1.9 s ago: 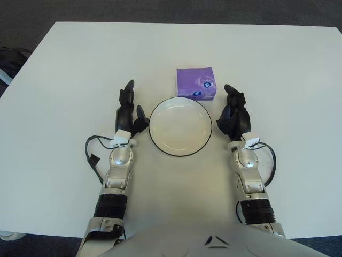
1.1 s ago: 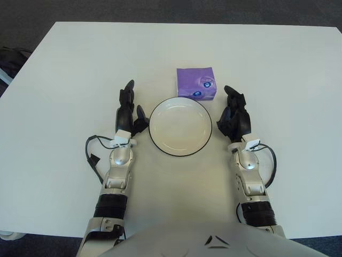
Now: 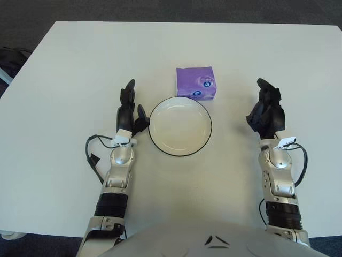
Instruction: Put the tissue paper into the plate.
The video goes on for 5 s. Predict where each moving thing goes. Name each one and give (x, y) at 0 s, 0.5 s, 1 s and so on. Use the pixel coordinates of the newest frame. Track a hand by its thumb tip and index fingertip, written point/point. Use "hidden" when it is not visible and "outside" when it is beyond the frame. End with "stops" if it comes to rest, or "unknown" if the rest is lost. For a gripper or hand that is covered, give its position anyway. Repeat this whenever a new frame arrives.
left robot hand: (139, 105)/(134, 80) (140, 104)/(134, 79) (140, 103)/(134, 77) (140, 102)/(134, 77) (141, 101)/(134, 77) (142, 101)/(135, 77) (142, 101)/(135, 76) (143, 101)/(136, 76) stops
right robot hand: (260, 102)/(259, 80) (280, 71)/(281, 40) (278, 45)/(287, 9) (245, 52)/(251, 16) (220, 63)/(221, 19) (210, 75)/(206, 21) (207, 80)/(197, 25) (206, 82)/(192, 30) (205, 84)/(189, 35) (205, 87)/(186, 40) (203, 90)/(183, 46)

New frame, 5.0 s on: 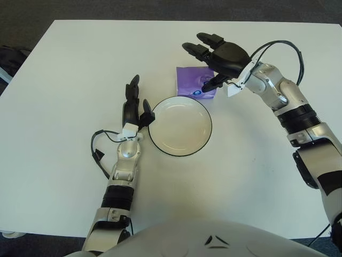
right robot hand: (203, 90)/(183, 46) (202, 94)/(182, 51) (199, 99)/(179, 59) (200, 100)/(182, 64) (201, 101)/(184, 66) (200, 100)/(184, 65) (200, 100)/(183, 64) (198, 98)/(184, 63) (196, 95)/(189, 68) (197, 93)/(191, 71) (198, 94)/(193, 72)

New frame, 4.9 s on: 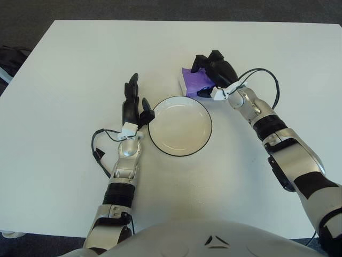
purple tissue pack: (199, 82) (200, 81) (207, 65) (213, 48) (213, 40) (204, 58) (195, 87) (188, 107) (181, 123) (176, 134) (174, 138)
right robot hand: (198, 94)/(192, 72) (199, 93)/(194, 71) (203, 78)/(202, 54) (208, 64)/(210, 36) (207, 57)/(212, 26) (200, 78)/(200, 45) (198, 105)/(189, 75) (198, 124)/(184, 96) (193, 140)/(176, 114) (190, 150)/(171, 126) (188, 154)/(168, 130)

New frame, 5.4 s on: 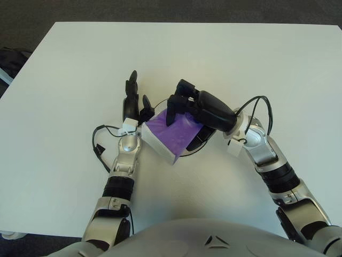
purple tissue pack: (174, 133) (174, 124) (174, 117) (174, 117) (175, 117) (182, 121) (185, 124) stops
right robot hand: (188, 149)/(168, 125) (185, 140)/(169, 115) (184, 135)/(170, 109) (183, 134)/(170, 108) (185, 133)/(170, 108) (190, 129)/(171, 102) (192, 127)/(166, 88) (193, 128)/(162, 83) (196, 122)/(163, 77) (204, 102)/(179, 61) (231, 61)/(229, 38)

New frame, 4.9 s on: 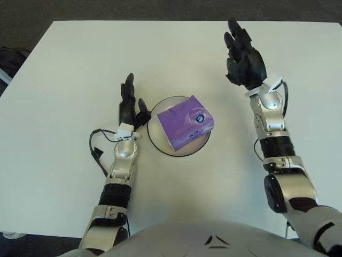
right robot hand: (229, 59)/(226, 34) (238, 71)/(237, 54) (232, 84)/(234, 71) (230, 91)/(231, 77) (230, 94)/(232, 76) (231, 98)/(232, 76) (231, 99)/(232, 75) (230, 99)/(232, 75) stops

